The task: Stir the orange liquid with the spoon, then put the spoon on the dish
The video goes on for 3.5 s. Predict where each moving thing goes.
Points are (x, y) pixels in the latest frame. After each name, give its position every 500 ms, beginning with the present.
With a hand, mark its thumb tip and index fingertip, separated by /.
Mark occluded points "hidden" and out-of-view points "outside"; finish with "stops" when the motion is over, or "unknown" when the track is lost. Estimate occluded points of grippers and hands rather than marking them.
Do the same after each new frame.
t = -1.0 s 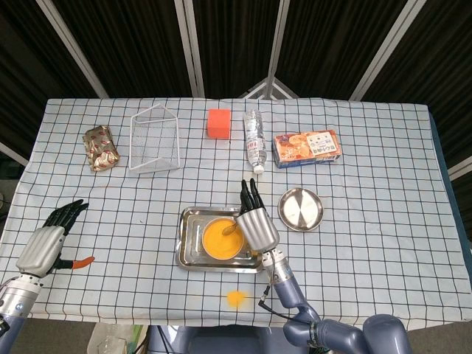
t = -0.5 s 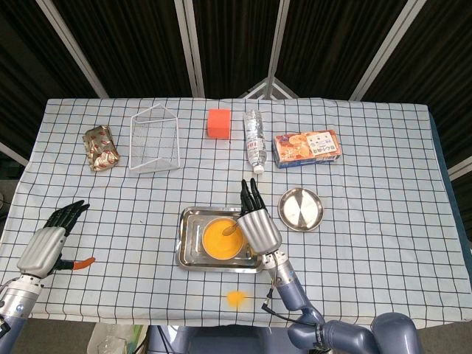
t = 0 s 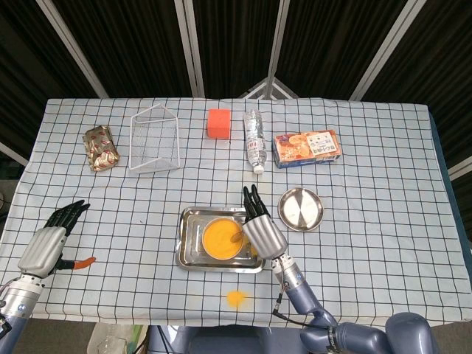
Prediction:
metal spoon: (246, 232) (237, 231) (242, 232) (260, 209) (298, 201) (309, 204) stops
right robot hand: (254, 227)/(247, 218) (246, 225)/(240, 215) (251, 227)/(246, 218) (270, 204)/(266, 195) (312, 196)/(311, 189) (323, 199)/(323, 192) (323, 200)/(323, 192) (326, 200)/(325, 184)

